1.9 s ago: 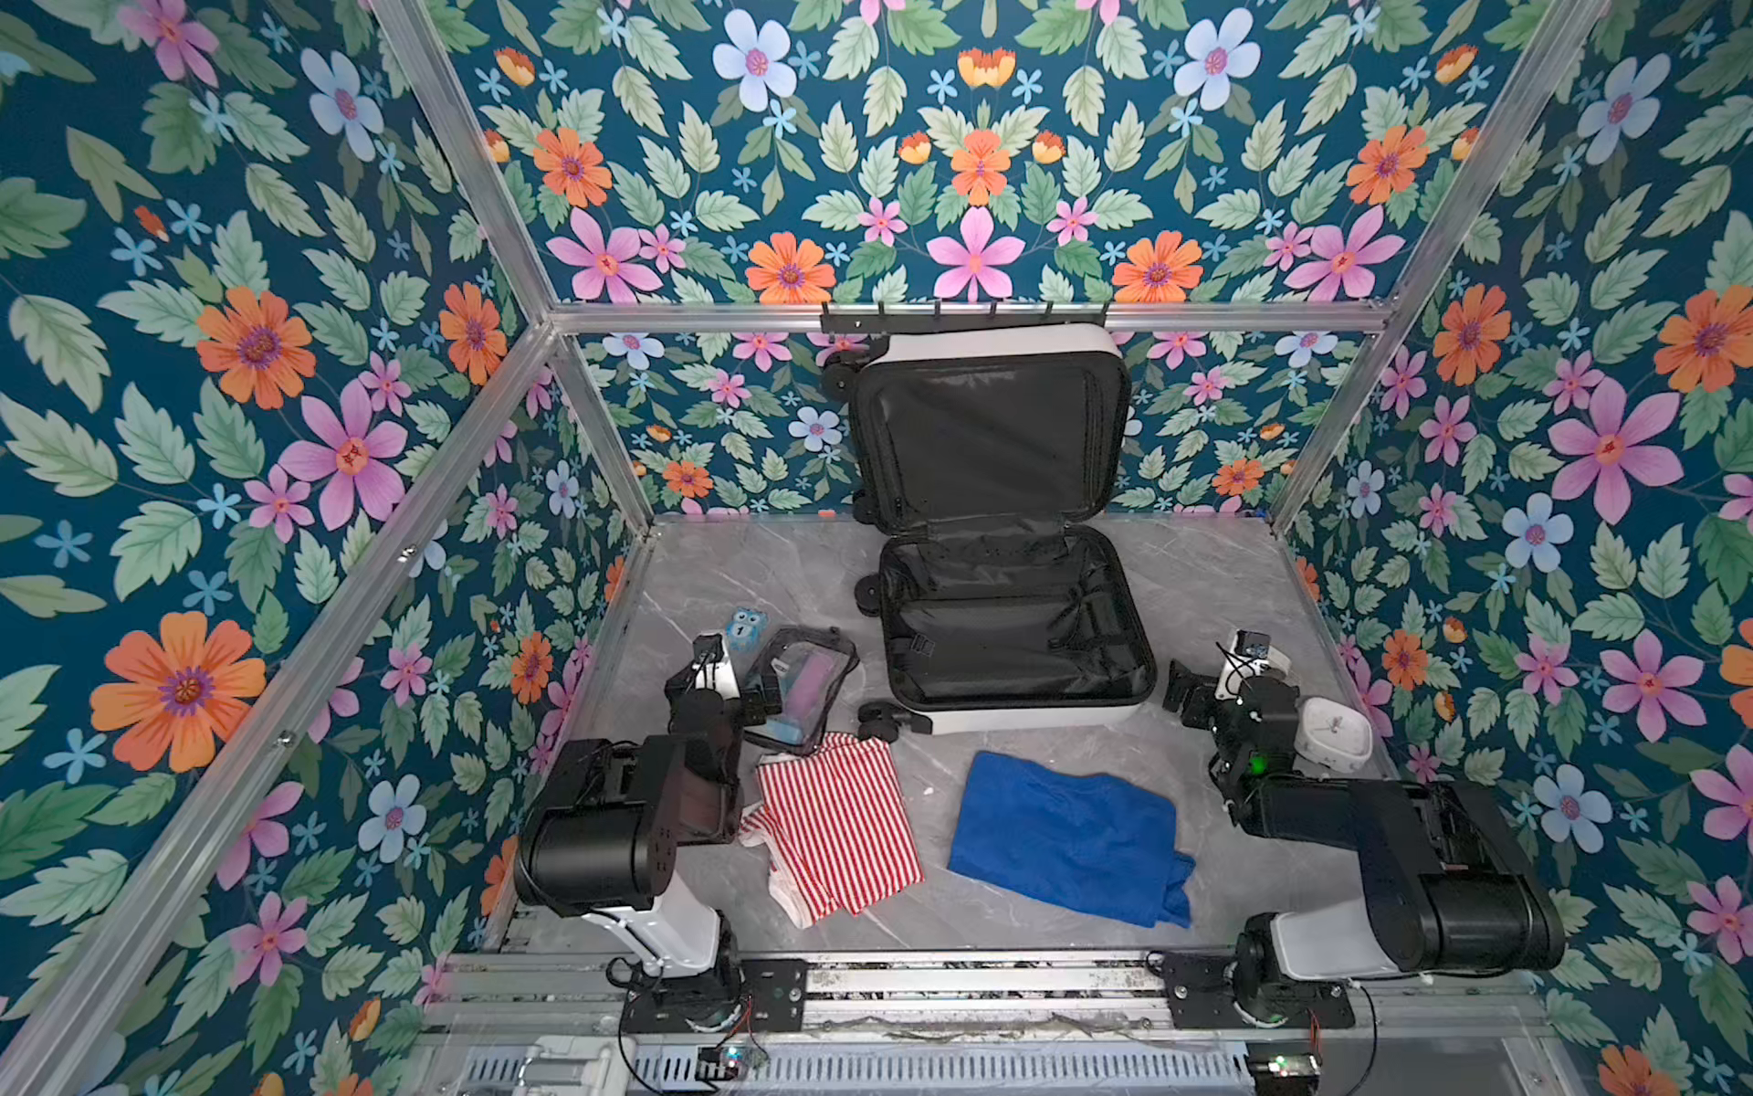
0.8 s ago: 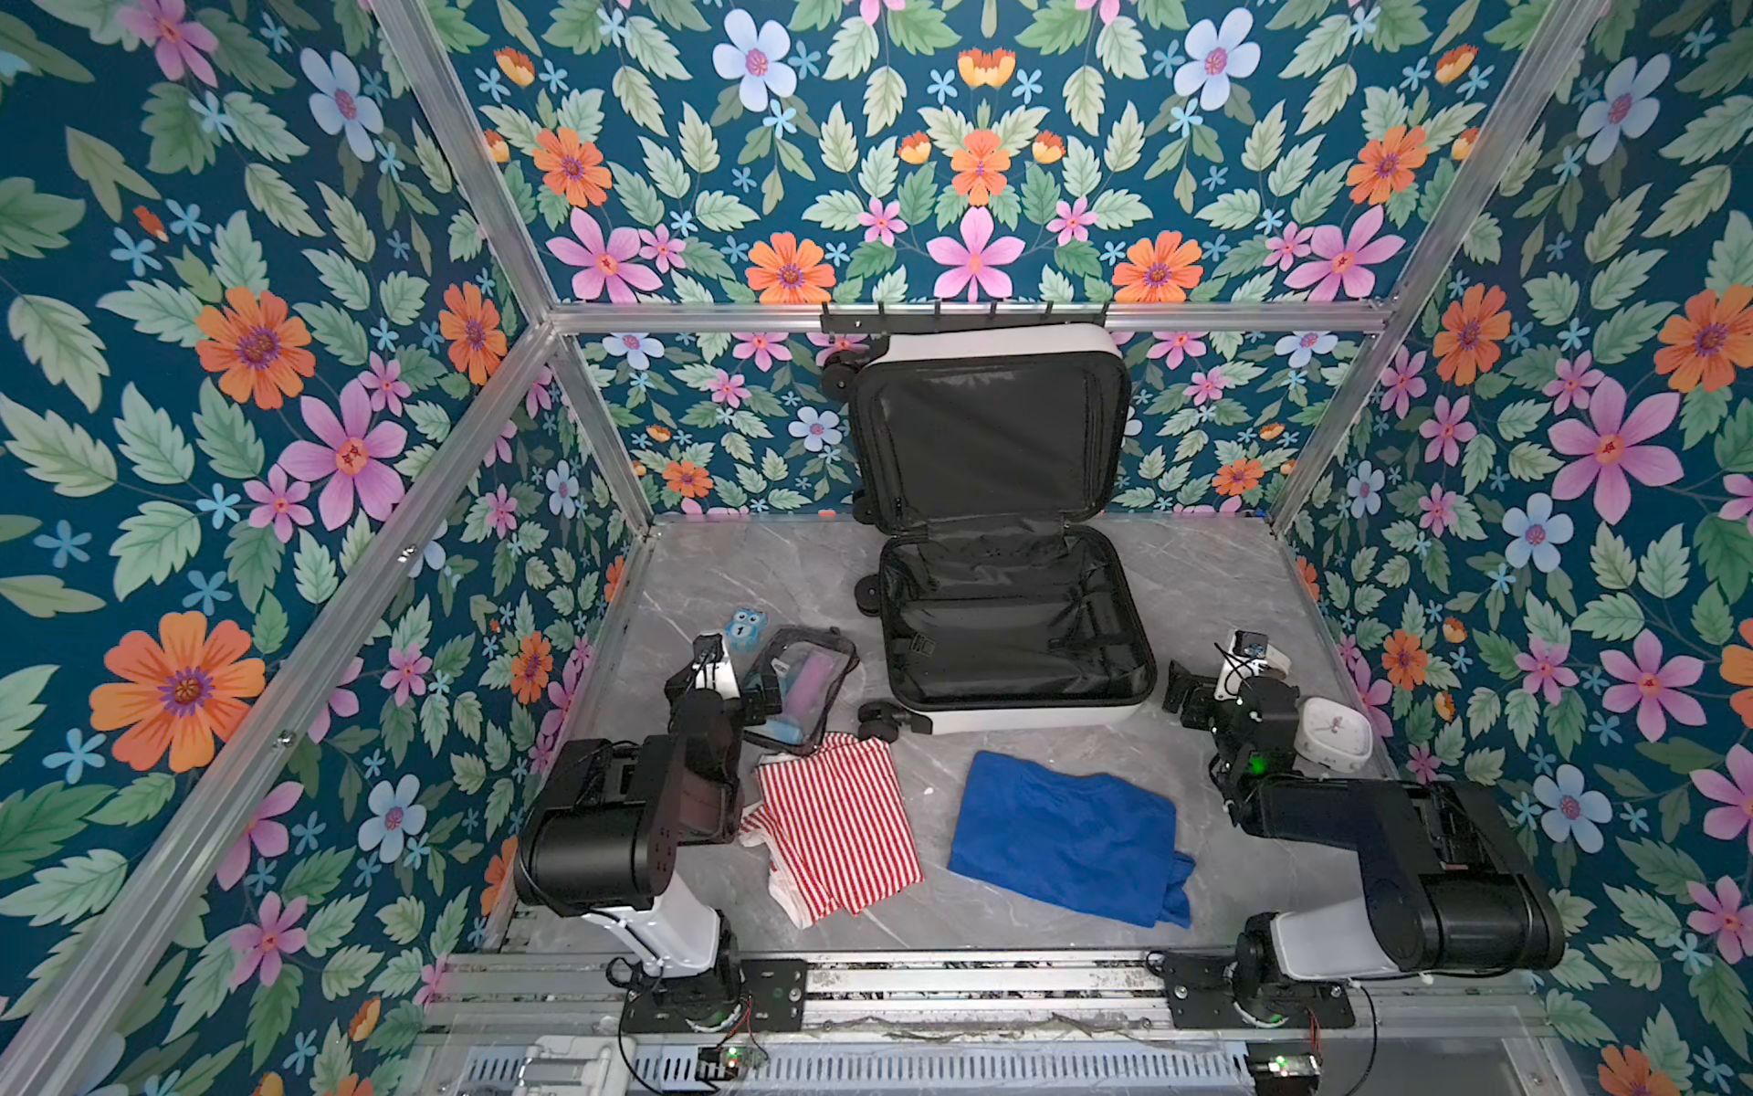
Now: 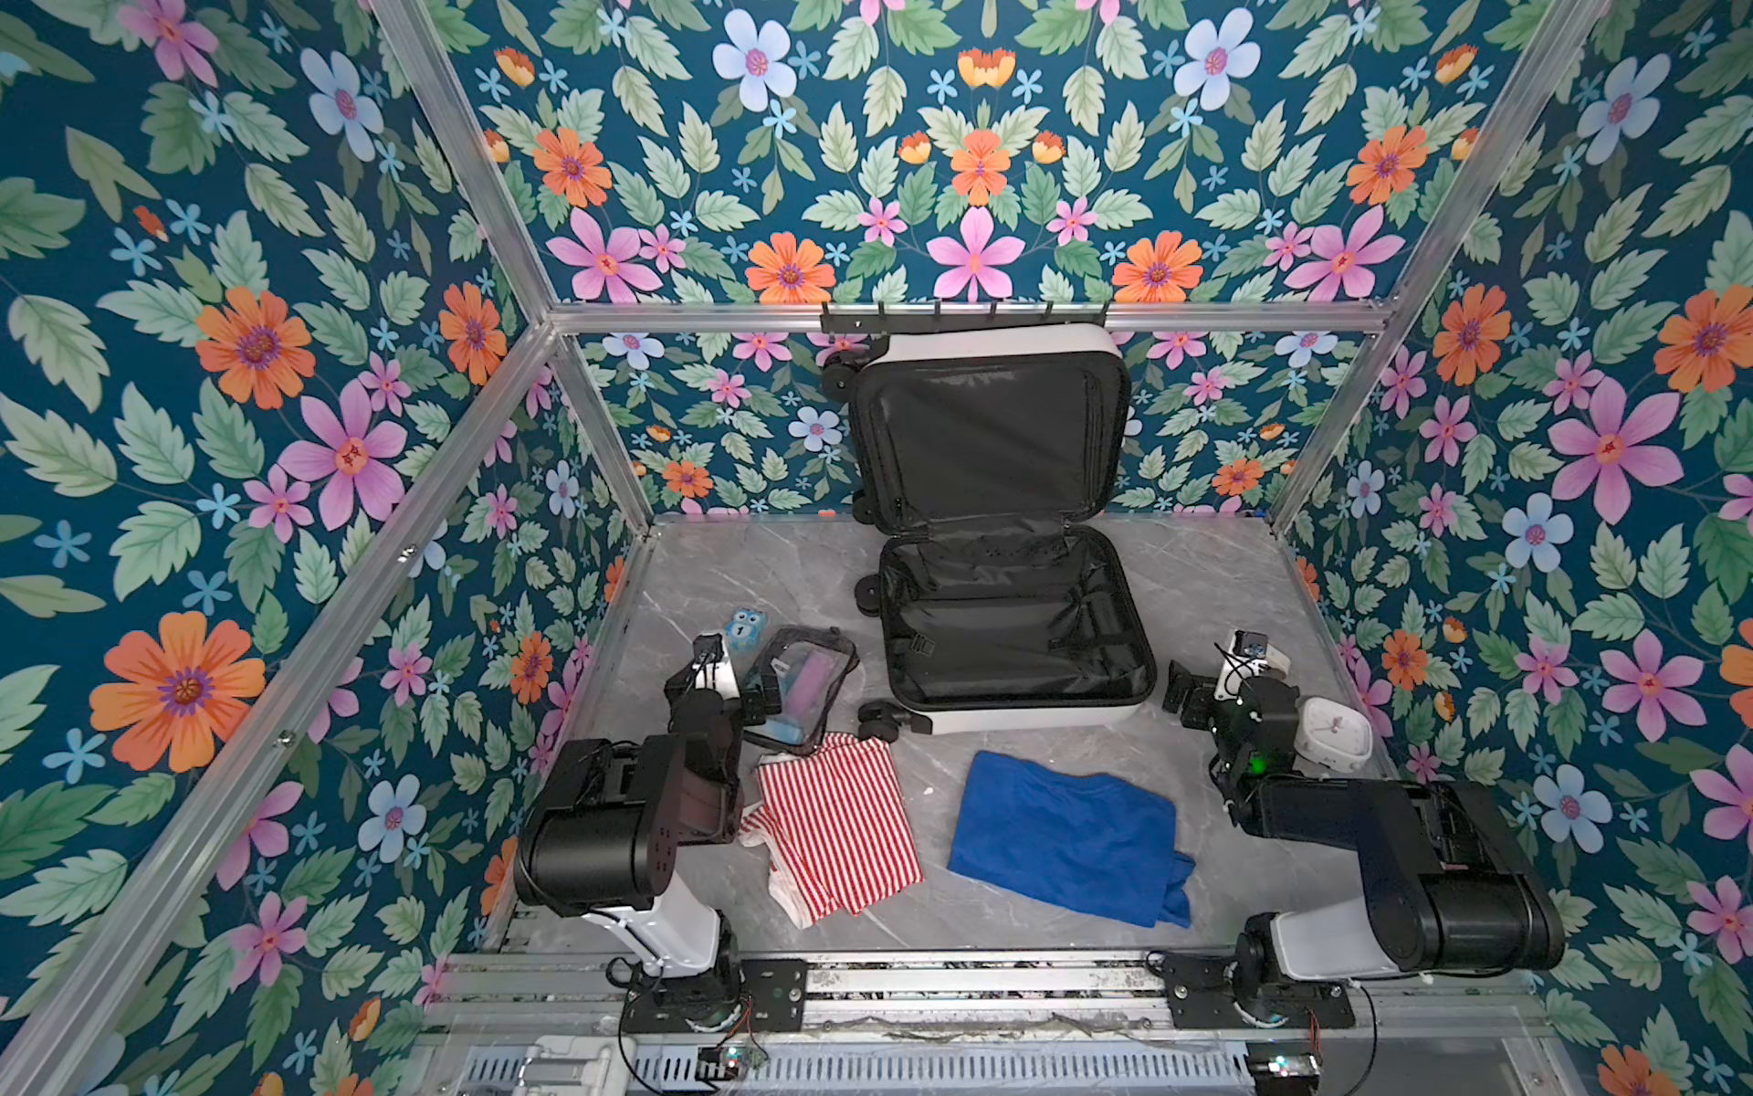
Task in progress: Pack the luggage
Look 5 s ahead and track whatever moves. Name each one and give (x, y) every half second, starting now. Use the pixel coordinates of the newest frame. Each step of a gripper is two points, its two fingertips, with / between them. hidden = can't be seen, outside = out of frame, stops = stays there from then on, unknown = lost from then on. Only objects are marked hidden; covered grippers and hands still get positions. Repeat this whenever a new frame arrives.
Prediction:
robot's left gripper: (699, 657)/(766, 652) (699, 657)/(766, 652) (699, 657)/(766, 652) (682, 658)/(750, 647) (652, 605)/(725, 586) (670, 571)/(734, 542) (834, 619)/(896, 619) (908, 733)/(961, 735) (945, 798)/(995, 803) (959, 821)/(1005, 827) (976, 828)/(1011, 832)
robot's right gripper: (1175, 664)/(1240, 672) (1174, 664)/(1238, 672) (1174, 664)/(1238, 672) (1185, 664)/(1251, 674) (1244, 640)/(1314, 669) (1250, 650)/(1314, 692) (1172, 709)/(1223, 744) (1144, 807)/(1205, 848) (1141, 840)/(1203, 885) (1135, 856)/(1192, 903) (1130, 861)/(1177, 902)

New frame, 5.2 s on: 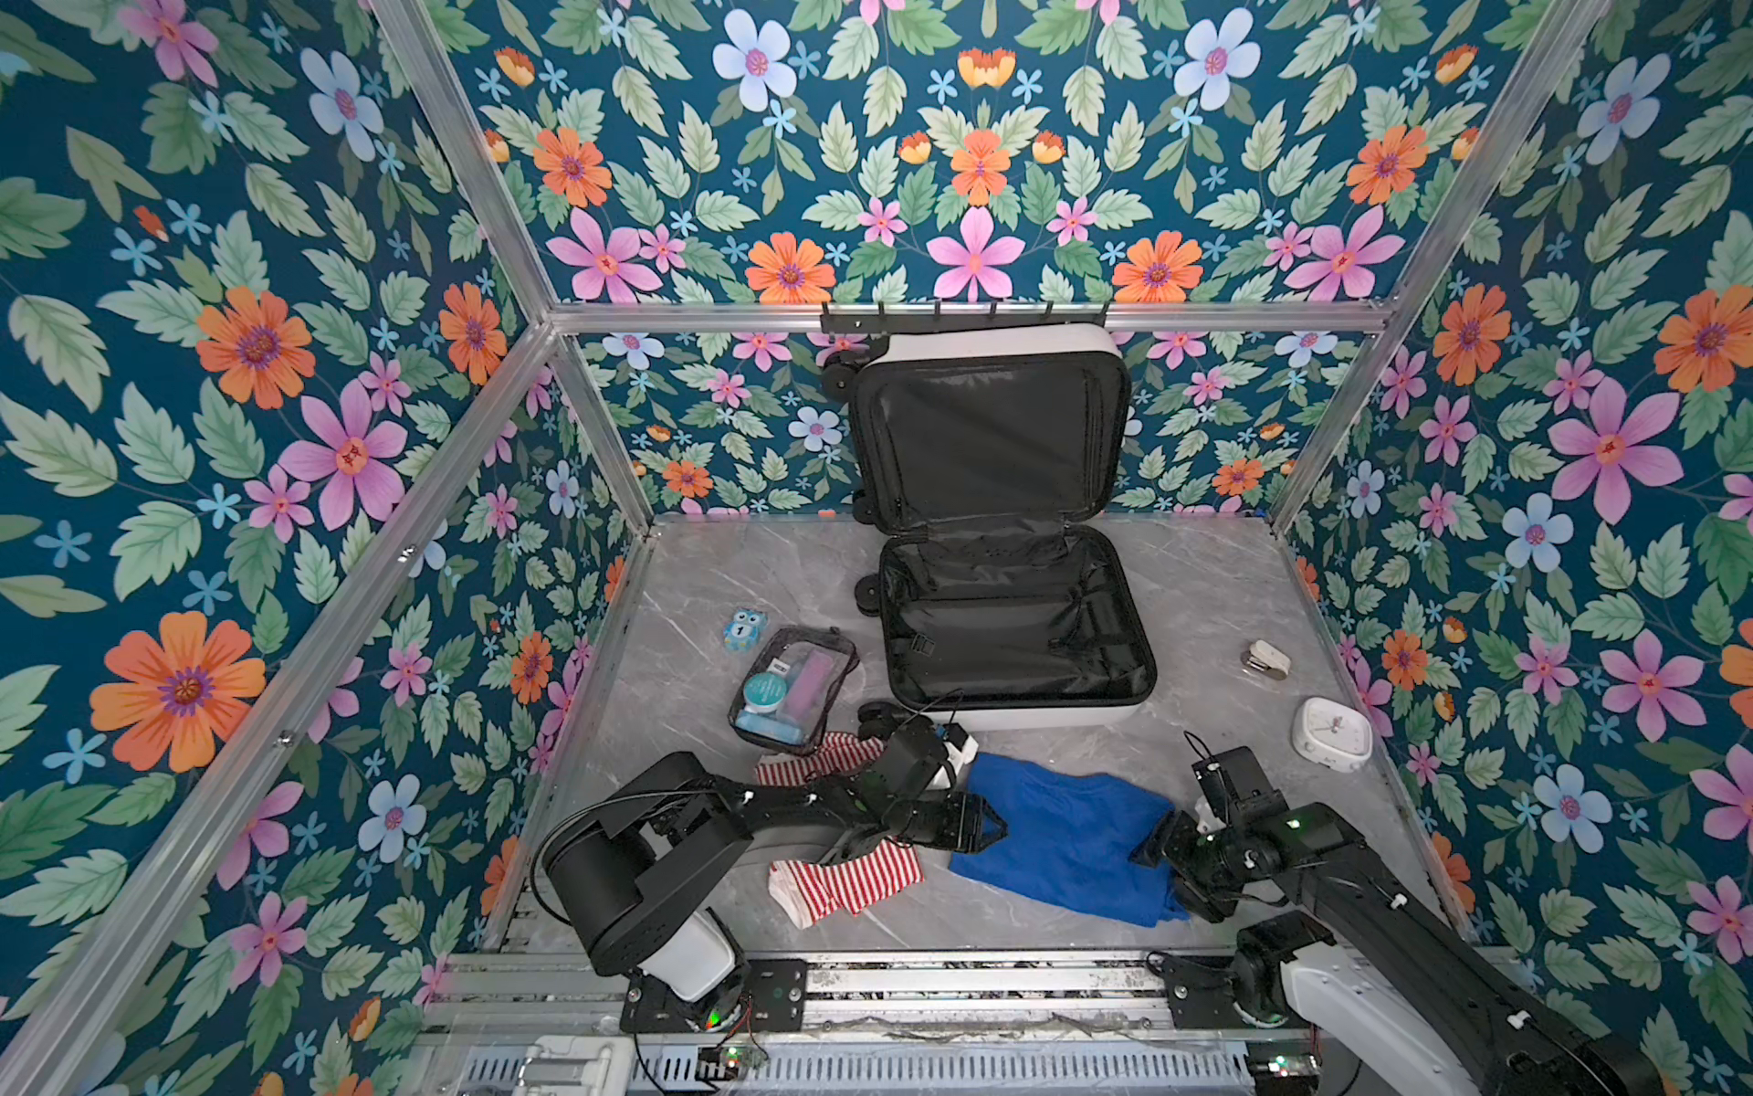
blue folded garment: (1071, 836) (1071, 828) (1074, 800) (1056, 734) (1022, 650) (994, 589) (990, 615) (987, 641) stops
robot's left gripper: (981, 832)/(1010, 835) (1002, 831)/(1004, 831) (1020, 805)/(1023, 805) (1044, 729)/(1047, 730) (1003, 619)/(1007, 620) (943, 615)/(946, 615) (939, 639)/(942, 639) (939, 642)/(942, 642) (925, 642)/(951, 643) (906, 615)/(942, 616) (923, 608)/(949, 610)
robot's right gripper: (1130, 860)/(1167, 894) (1133, 860)/(1139, 866) (1130, 820)/(1132, 822) (1134, 733)/(1136, 735) (1088, 602)/(1090, 603) (1019, 576)/(1021, 578) (1020, 620)/(1022, 621) (1029, 636)/(1031, 637) (1015, 617)/(1045, 633) (1028, 600)/(1064, 619) (1023, 608)/(1049, 620)

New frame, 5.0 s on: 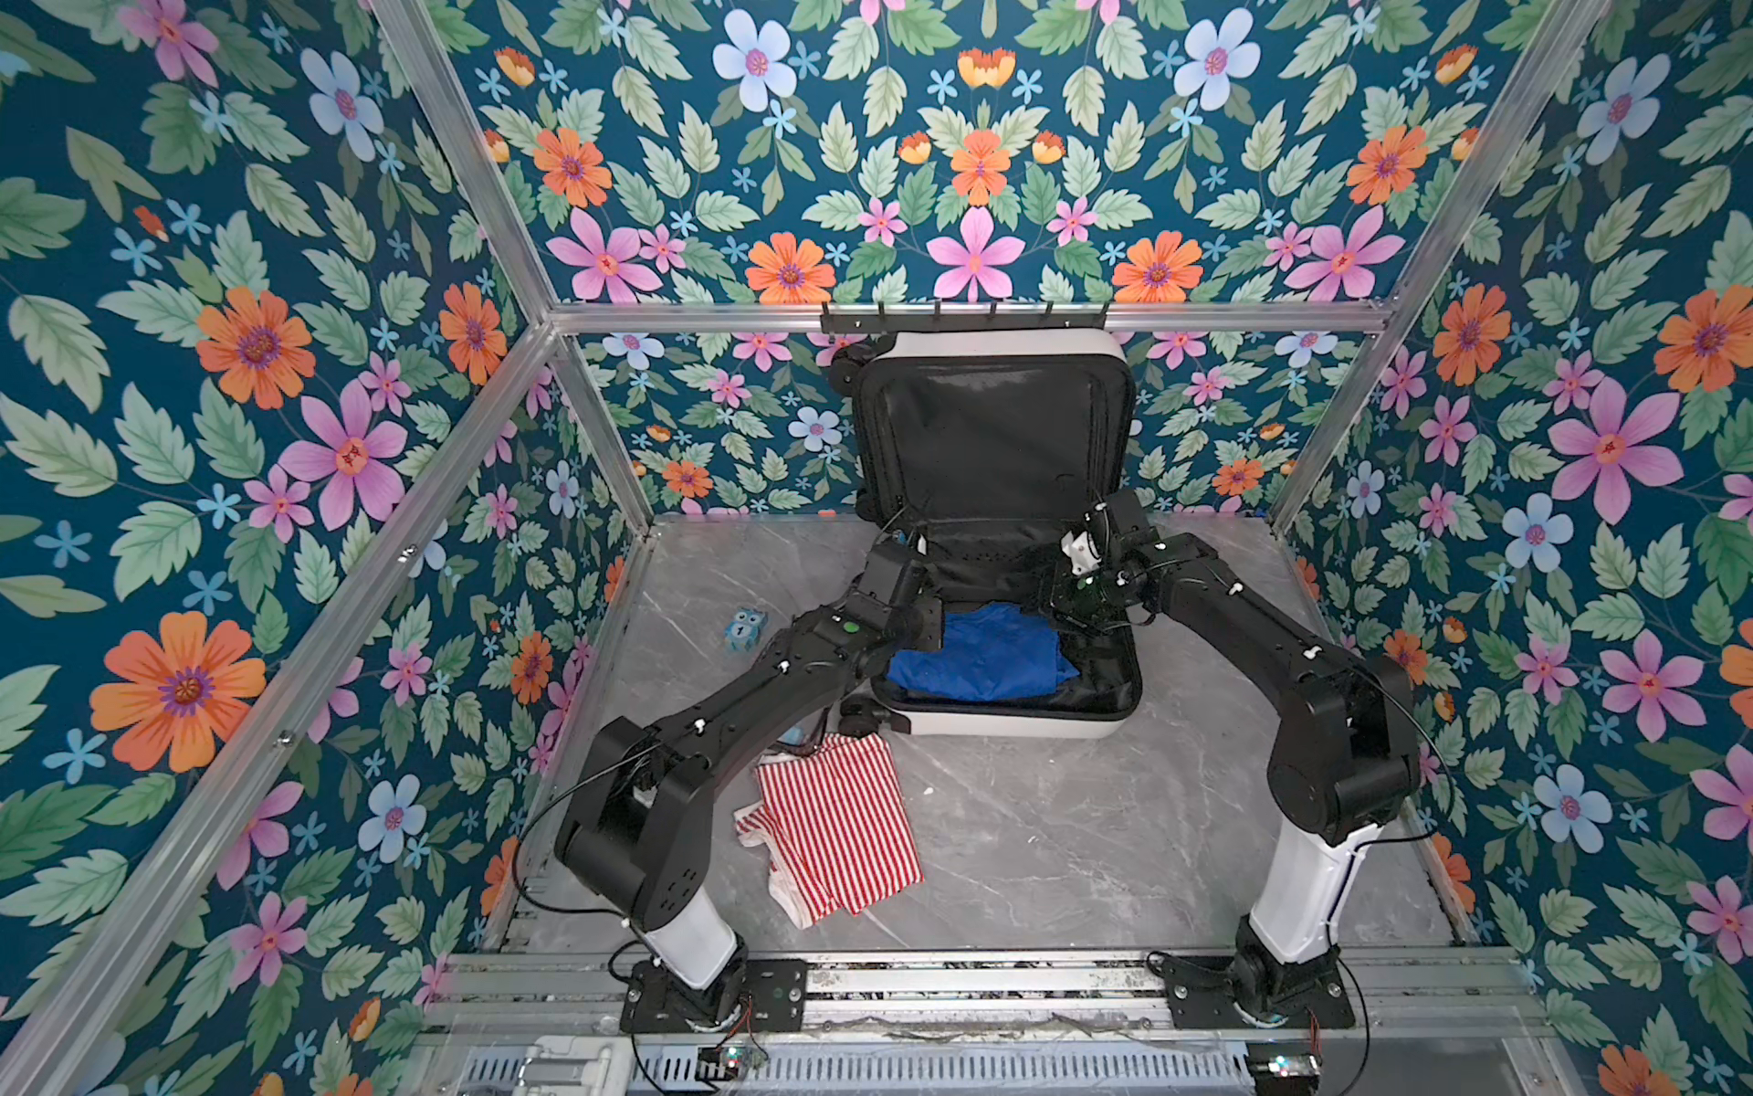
red and white striped garment: (833, 827) (833, 827) (833, 827) (833, 827) (833, 827) (833, 827) (834, 828) (859, 830) (931, 830) (969, 828) (987, 831)
robot's left gripper: (923, 608)/(949, 610) (940, 646)/(951, 647) (934, 616)/(958, 616) (860, 578)/(919, 582) (781, 634)/(854, 623) (782, 746)/(830, 724) (786, 748)/(830, 725) (787, 725)/(829, 706) (846, 739)/(888, 731) (896, 781)/(927, 783) (910, 825)/(923, 827)
robot's right gripper: (1023, 608)/(1049, 620) (1028, 649)/(1038, 654) (1023, 623)/(1051, 633) (959, 662)/(1000, 665) (878, 802)/(920, 790) (891, 859)/(931, 851) (890, 866)/(917, 862) (919, 866)/(919, 865) (1004, 863)/(1005, 863) (1044, 840)/(1064, 838) (1049, 824)/(1106, 829)

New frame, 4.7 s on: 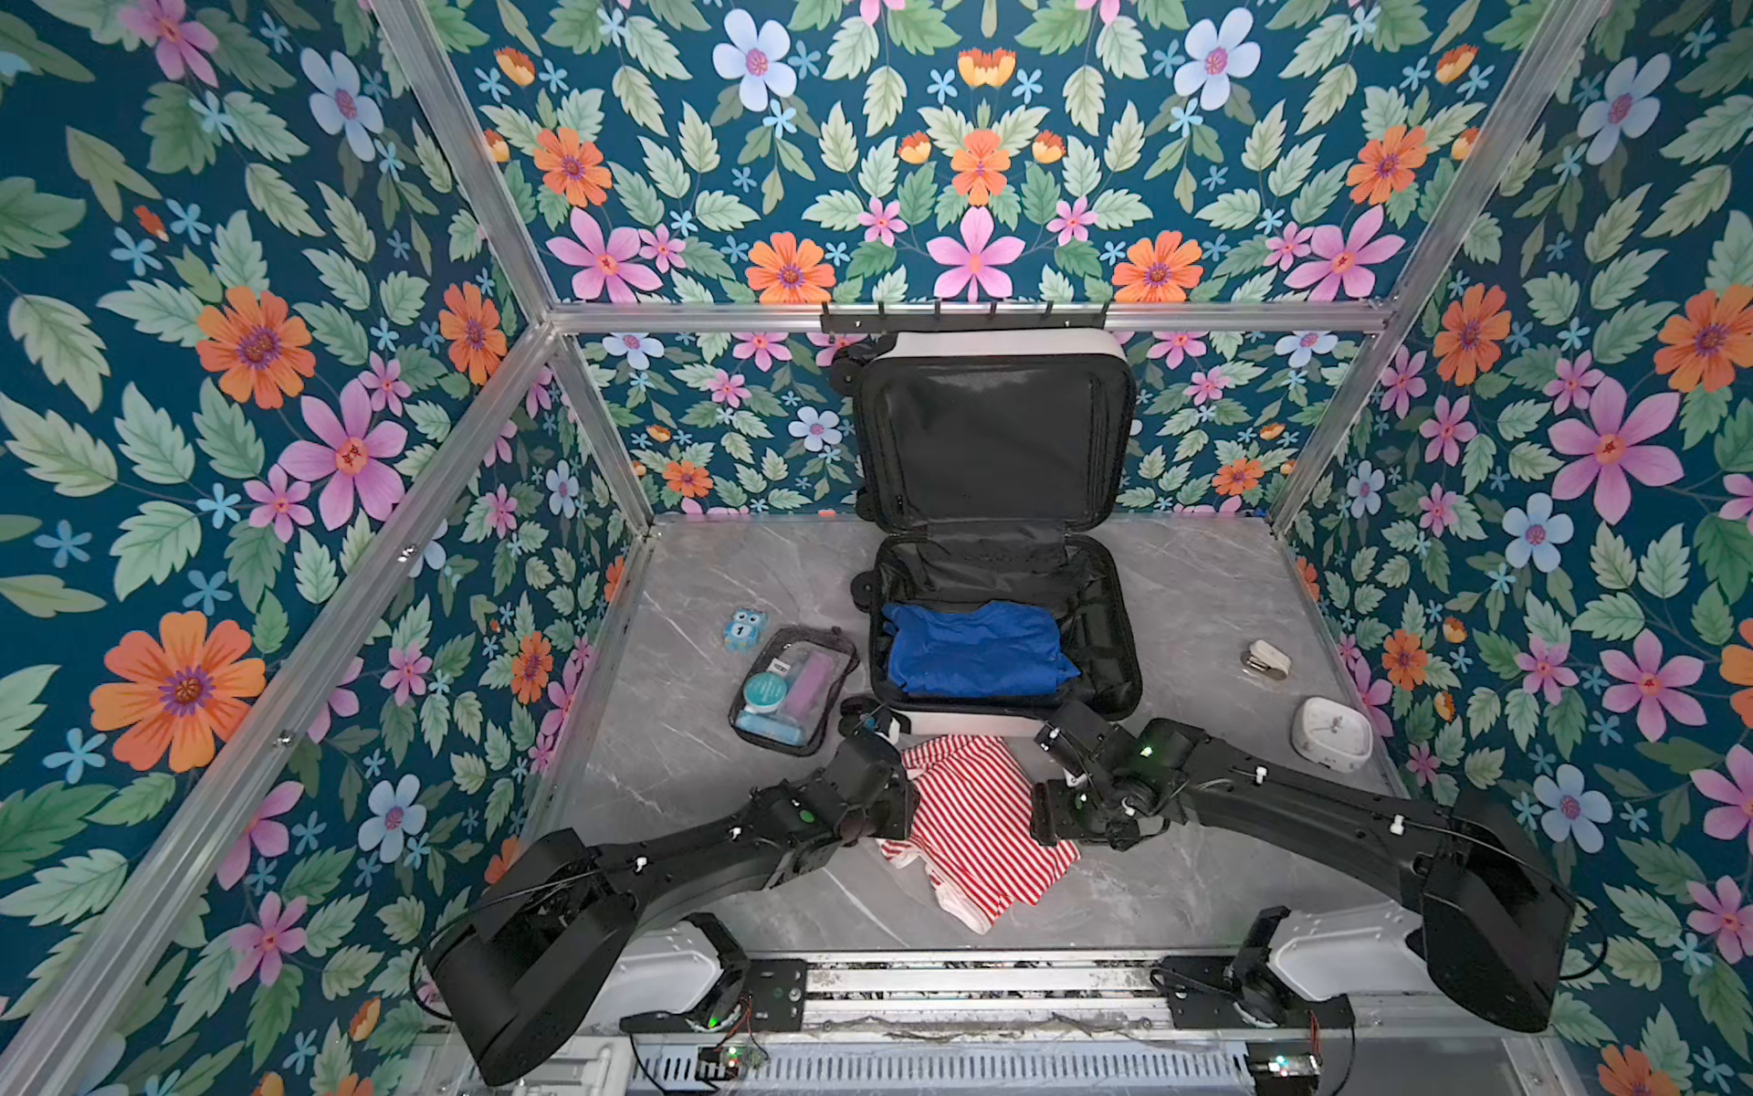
red and white striped garment: (975, 827) (997, 834) (1013, 838) (1011, 838) (1006, 838) (1007, 843) (1008, 820) (998, 730) (973, 638) stops
robot's left gripper: (901, 799)/(923, 802) (937, 851)/(952, 856) (917, 797)/(967, 811) (912, 804)/(959, 812) (943, 808)/(970, 815) (966, 831)/(967, 832) (980, 797)/(982, 797) (982, 719)/(985, 720) (954, 583)/(956, 583) (944, 585)/(946, 585) (937, 616)/(940, 616)
robot's right gripper: (1033, 835)/(1084, 833) (1066, 827)/(1125, 842) (1071, 836)/(1123, 857) (1061, 849)/(1112, 878) (1043, 838)/(1078, 862) (1061, 848)/(1064, 851) (1057, 818)/(1057, 819) (1044, 738)/(1045, 739) (1005, 613)/(1006, 614) (997, 609)/(998, 610) (1019, 639)/(1020, 639)

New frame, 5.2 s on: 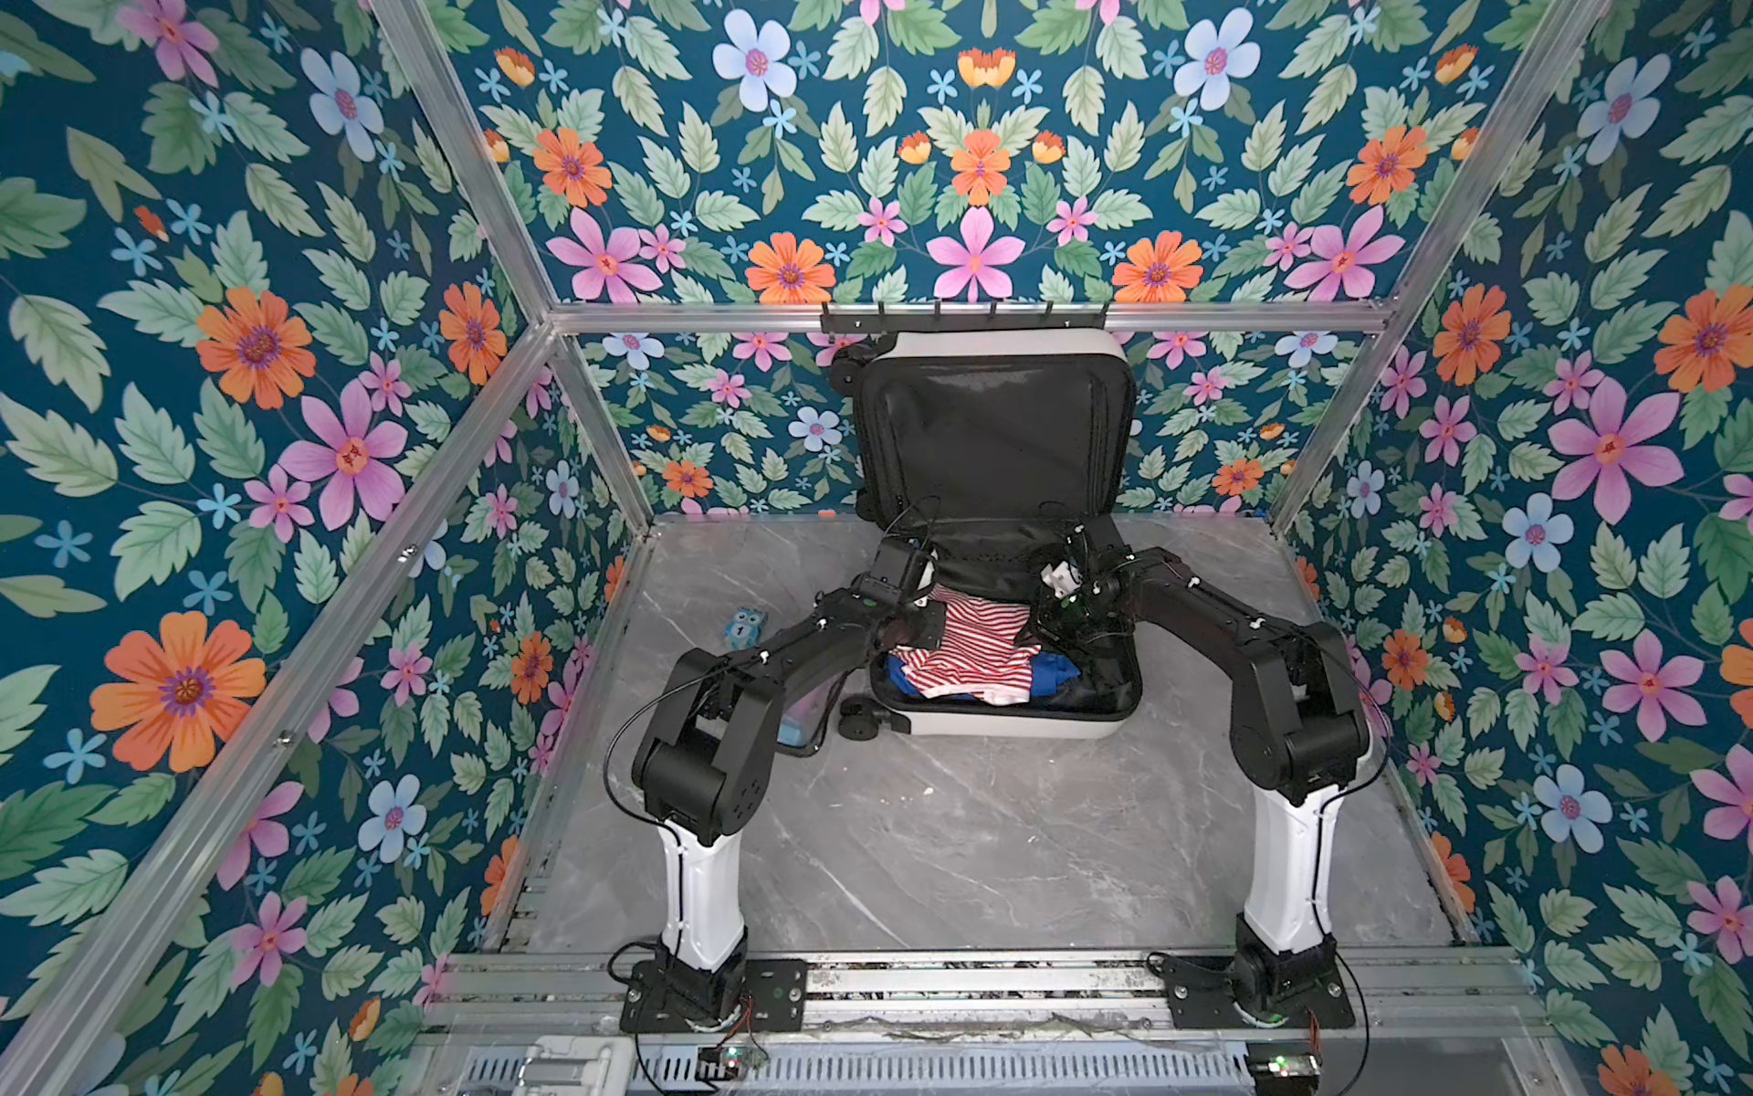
robot's left gripper: (937, 619)/(939, 619) (918, 581)/(949, 585) (947, 594)/(960, 596) (948, 644)/(952, 644) (936, 589)/(959, 591) (833, 619)/(872, 611) (765, 707)/(794, 682) (764, 758)/(781, 726) (778, 747)/(786, 726) (780, 725)/(781, 724) (759, 681)/(760, 680)
robot's right gripper: (1018, 639)/(1022, 642) (1021, 609)/(1056, 626) (1010, 617)/(1030, 624) (1006, 659)/(1018, 663) (1001, 625)/(1028, 634) (1025, 582)/(1067, 589) (1004, 601)/(1043, 603) (938, 657)/(977, 655) (928, 668)/(966, 667) (928, 669)/(965, 670) (900, 661)/(937, 659)

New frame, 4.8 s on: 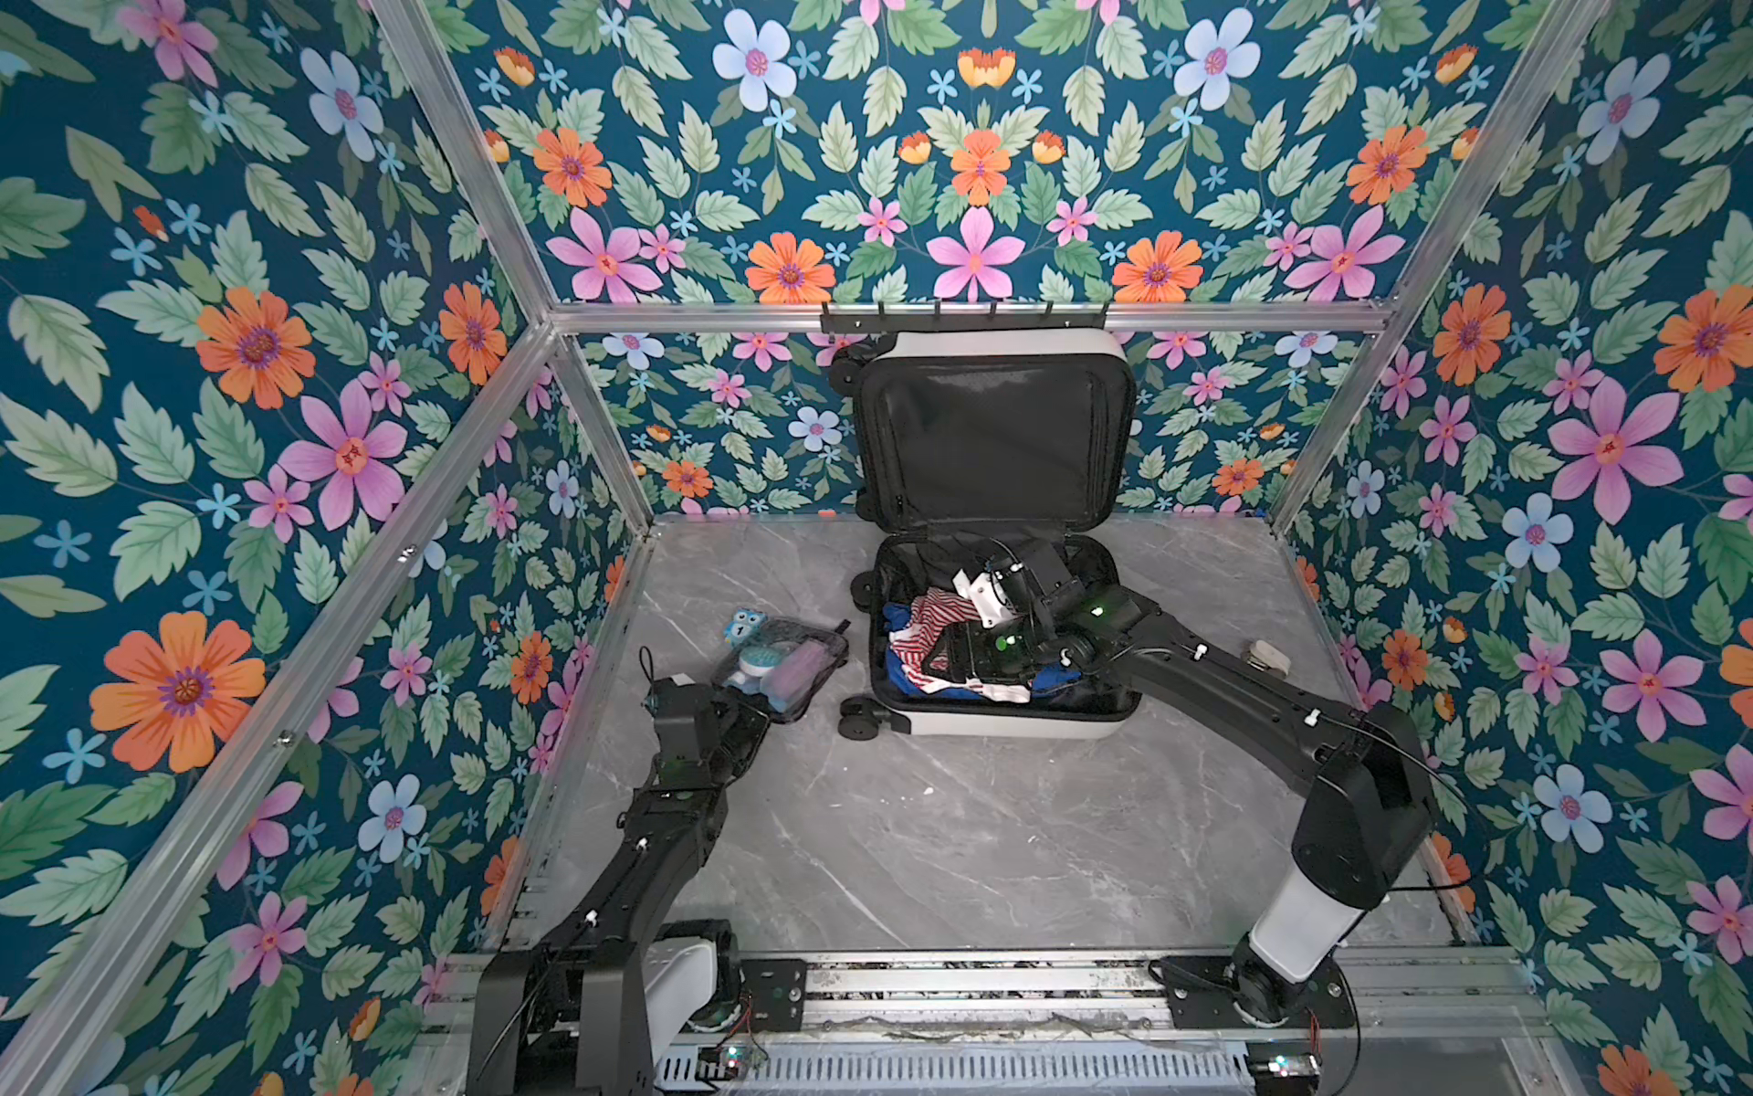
clear toiletry bag with black trim: (781, 669) (771, 640) (777, 605) (822, 579) (876, 572) (915, 575) (953, 596) (975, 620) (978, 630) stops
robot's left gripper: (767, 693)/(767, 693) (752, 649)/(753, 649) (773, 599)/(774, 599) (809, 572)/(809, 571) (858, 564)/(858, 564) (882, 562)/(882, 562) (932, 583)/(932, 583) (958, 633)/(958, 632) (946, 647)/(946, 647) (921, 625)/(943, 623) (946, 625)/(959, 624)
robot's right gripper: (923, 667)/(960, 667) (874, 659)/(911, 656) (884, 632)/(922, 641) (916, 580)/(941, 609) (924, 572)/(940, 604) (950, 582)/(951, 587) (1014, 591)/(1015, 591) (1034, 628)/(1034, 628) (1033, 636)/(1033, 637) (1031, 634)/(1050, 655) (1005, 631)/(1018, 641)

